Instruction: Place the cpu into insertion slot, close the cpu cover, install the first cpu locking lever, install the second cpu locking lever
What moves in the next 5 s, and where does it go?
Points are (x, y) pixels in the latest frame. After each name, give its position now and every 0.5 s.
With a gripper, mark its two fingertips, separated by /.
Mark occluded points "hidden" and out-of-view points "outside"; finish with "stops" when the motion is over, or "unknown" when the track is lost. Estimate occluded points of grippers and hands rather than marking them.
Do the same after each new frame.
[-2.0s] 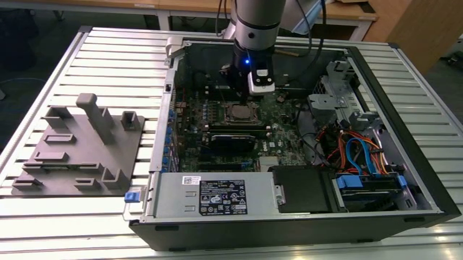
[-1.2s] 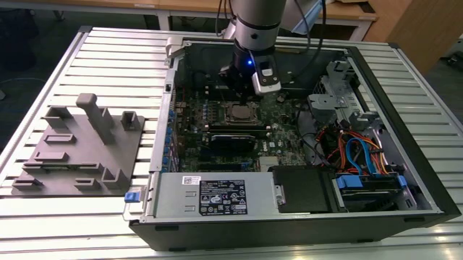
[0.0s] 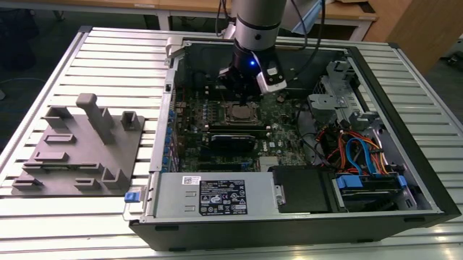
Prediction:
gripper: (242, 107)/(242, 107) (242, 107)/(241, 107) (241, 107)/(241, 107) (240, 107)/(240, 107) (238, 107)/(238, 107) (238, 108)/(237, 108) (235, 108)/(235, 108) (231, 108)/(231, 108) (226, 108)/(226, 108) (222, 108)/(221, 108) (220, 107)/(220, 107)

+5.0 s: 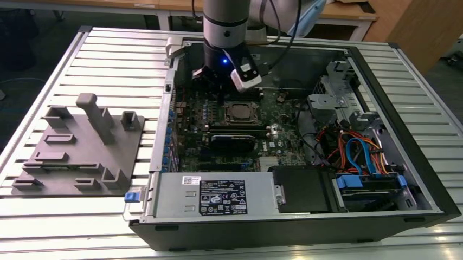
gripper: (220, 107)/(220, 107) (218, 106)/(218, 106) (215, 105)/(215, 105) (214, 103)/(214, 103) (214, 100)/(213, 100) (213, 97)/(213, 97) (213, 95)/(213, 95) stops

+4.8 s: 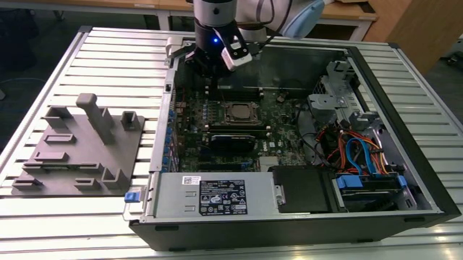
metal cpu locking lever: (220, 93) (222, 93) (224, 92) (226, 92) (229, 93) (232, 94) (235, 95) stops
gripper: (214, 92)/(214, 92) (217, 92)/(216, 92) (220, 92)/(220, 92) (224, 92)/(224, 92) (225, 92)/(225, 92) (225, 92)/(225, 92) (225, 92)/(225, 92) (226, 92)/(226, 92) (228, 93)/(227, 93) (230, 94)/(230, 94) (233, 95)/(232, 95)

